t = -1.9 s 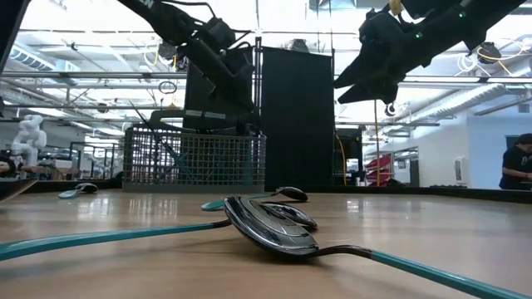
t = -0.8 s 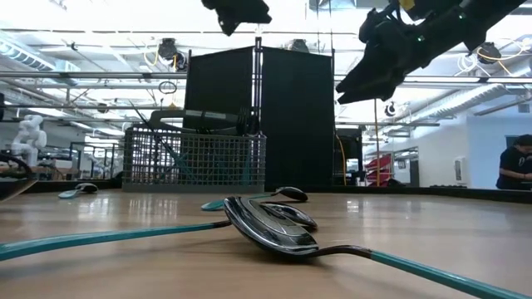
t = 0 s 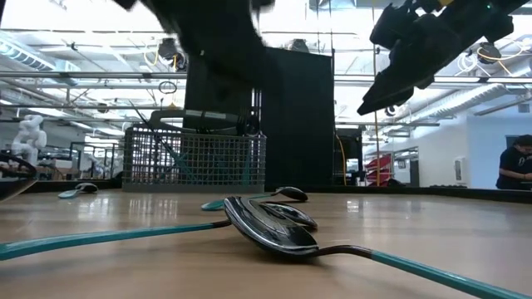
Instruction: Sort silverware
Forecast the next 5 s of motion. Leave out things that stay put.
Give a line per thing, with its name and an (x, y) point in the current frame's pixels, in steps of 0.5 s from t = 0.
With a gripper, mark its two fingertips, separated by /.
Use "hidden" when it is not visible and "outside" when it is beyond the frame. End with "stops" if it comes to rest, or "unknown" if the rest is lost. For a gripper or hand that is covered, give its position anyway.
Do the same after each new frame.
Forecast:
teal-handled spoon: (357, 251) (357, 251) (357, 251) (361, 218) (364, 184) (339, 136) (271, 66) (237, 70) (233, 84) (240, 94) (255, 95)
robot's left gripper: (282, 94)/(283, 82) outside (420, 157)/(404, 161) (352, 259)/(323, 280) (342, 265)/(340, 266) (352, 75)/(351, 75) (248, 40)/(247, 40) (232, 52)/(232, 52) (218, 79)/(218, 79) (232, 78)/(232, 78) (250, 81)/(250, 81)
robot's right gripper: (364, 101)/(358, 111) (363, 100)/(358, 111) (372, 95)/(368, 109) (374, 92)/(371, 106) (375, 92)/(371, 106) (371, 94)/(370, 105) (371, 95)/(369, 105) (363, 101)/(363, 108) (355, 112)/(357, 114) (353, 117)/(357, 117) (353, 117)/(357, 117)

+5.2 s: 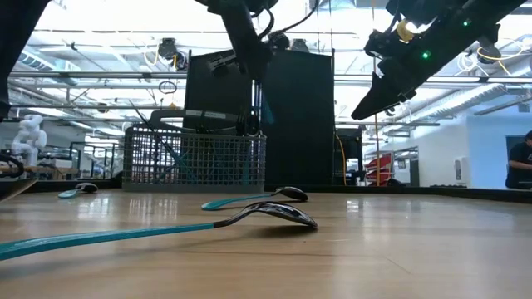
teal-handled spoon: (262, 94) (256, 118) (255, 133) (253, 149) stops
robot's left gripper: (257, 82)/(257, 82) (249, 101)/(249, 101) (255, 116)/(252, 117) (262, 105)/(254, 109) (267, 38)/(265, 41) (200, 14)/outside (148, 60)/(151, 59) (67, 136)/(77, 137) (63, 166)/(76, 168) (68, 184)/(81, 185) (72, 194)/(85, 195)

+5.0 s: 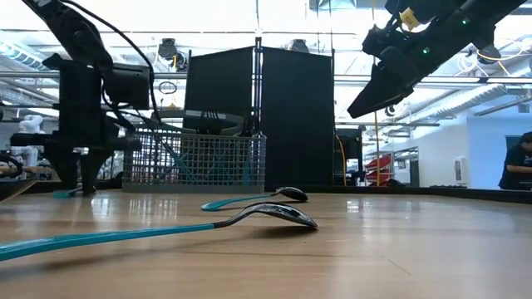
teal-handled spoon: (75, 191) (77, 191) (97, 182) (173, 120) (238, 74) (254, 90) (258, 106) (261, 105) (263, 114) (263, 118) (263, 123)
robot's left gripper: (72, 194)/(85, 195) (79, 194)/(86, 194) (107, 187)/(107, 187) (235, 86)/(235, 86) (239, 67)/(239, 67) (260, 89)/(260, 89) (262, 103)/(262, 103) (268, 97)/(268, 97) (267, 108)/(267, 108) (266, 109)/(267, 109) (265, 113)/(267, 113)
robot's right gripper: (349, 112)/(351, 115) (349, 112)/(351, 115) (349, 112)/(351, 115) (345, 106)/(347, 110) (339, 101)/(343, 105) stops

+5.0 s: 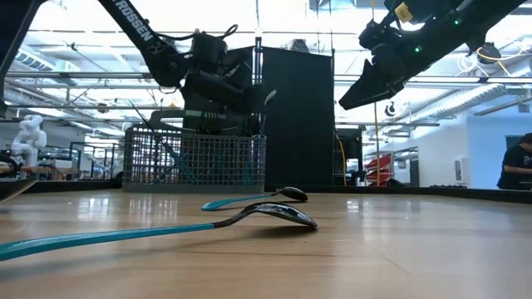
teal-handled spoon: (263, 123) (257, 136) (251, 151) stops
robot's left gripper: (265, 113)/(267, 113) (254, 111)/(256, 111) (249, 114)/(253, 114) (260, 64)/(263, 62) (267, 28)/(266, 19) (307, 82)/(305, 74) (272, 170)/(279, 167) (272, 143)/(273, 133) (288, 36)/(286, 5) outside (285, 10)/outside
robot's right gripper: (340, 104)/(344, 107) (340, 103)/(343, 107) (340, 103)/(343, 106) (340, 103)/(343, 106) (351, 112)/(352, 115) (377, 86)/(368, 104) (400, 97)/(390, 116) (392, 97)/(382, 112) (370, 76)/(363, 93) (366, 73)/(357, 94) (376, 79)/(365, 102)

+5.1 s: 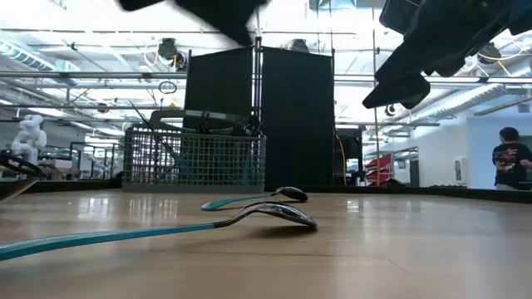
teal-handled spoon: (162, 230) (162, 230) (162, 230) (180, 195) (248, 93) (259, 88) (271, 83) (272, 89) (266, 103) (260, 116) (257, 135)
robot's left gripper: (258, 38)/(273, 6) (213, 190)/(223, 193) (223, 213)/(235, 217) (239, 240)/(250, 245) (305, 109)/(306, 108) (303, 24)/(303, 23) (289, 62)/(289, 62) (269, 84)/(269, 84) (264, 96)/(264, 96) (264, 105)/(264, 105) (253, 118)/(259, 119)
robot's right gripper: (376, 79)/(365, 102) (385, 94)/(372, 113) (395, 110)/(383, 127) (395, 110)/(383, 126) (398, 115)/(386, 130) (388, 128)/(379, 133) (382, 143)/(378, 139) (380, 155)/(378, 148) (392, 171)/(390, 163) (386, 167)/(385, 160) (386, 167)/(385, 160)

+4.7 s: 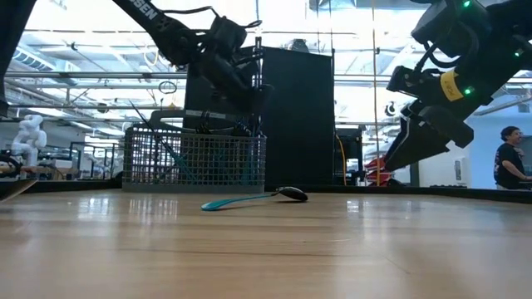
teal-handled spoon: (258, 121) (256, 144) (255, 153) stops
teal-handled spoon: hidden hidden hidden hidden hidden hidden hidden hidden (481, 101) (412, 39) (355, 20)
robot's left gripper: (259, 112)/(261, 112) (247, 116)/(254, 118) (268, 70)/(275, 67) (309, 27)/(312, 16) (310, 19)/(311, 4) (298, 35)/(298, 21) (303, 4)/outside (304, 16)/(303, 6) (305, 10)/outside outside outside
robot's right gripper: (386, 167)/(385, 160) (386, 167)/(384, 160) (383, 164)/(380, 157) (380, 161)/(378, 155) (388, 121)/(370, 133) (503, 49)/(449, 83) outside outside (491, 97)/(491, 97) outside outside

